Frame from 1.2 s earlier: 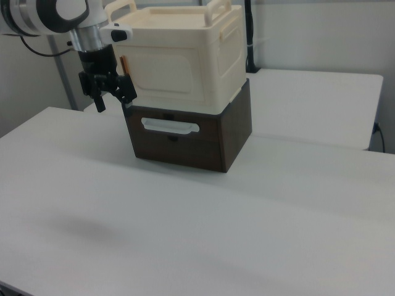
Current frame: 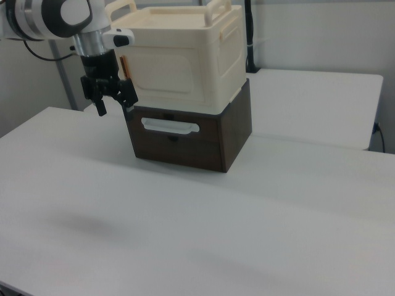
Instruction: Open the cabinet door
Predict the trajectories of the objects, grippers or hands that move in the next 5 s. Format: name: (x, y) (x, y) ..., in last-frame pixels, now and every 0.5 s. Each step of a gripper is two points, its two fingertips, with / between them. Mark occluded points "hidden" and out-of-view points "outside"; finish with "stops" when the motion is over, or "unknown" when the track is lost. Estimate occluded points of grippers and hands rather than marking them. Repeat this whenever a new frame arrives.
gripper: (130, 120)/(105, 115) (128, 123)/(103, 119) (128, 108)/(103, 105) (128, 85)/(102, 82) (132, 77)/(107, 74) (127, 71)/(104, 71) (130, 67)/(107, 68) (133, 70)/(115, 71) (134, 69)/(117, 70) (134, 66)/(119, 67) (129, 67)/(123, 68)

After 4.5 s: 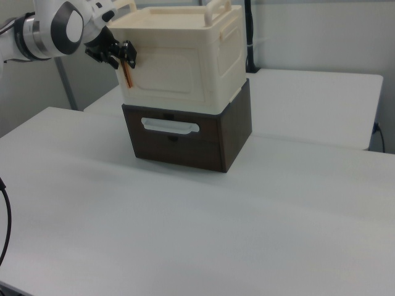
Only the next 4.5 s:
cream cabinet door with orange handle: (162, 73) (161, 73) (161, 74) (158, 78) (156, 82) (157, 84) (165, 90) (173, 95) (180, 98) (186, 99)
gripper: (134, 66)/(118, 67) (130, 67)/(123, 67) (126, 71)/(121, 71) (121, 84)/(111, 84) (112, 92)/(88, 93) (108, 54)/(83, 55) (120, 60)/(96, 61) (127, 80)/(102, 82) (130, 85)/(102, 88) (131, 108)/(103, 108)

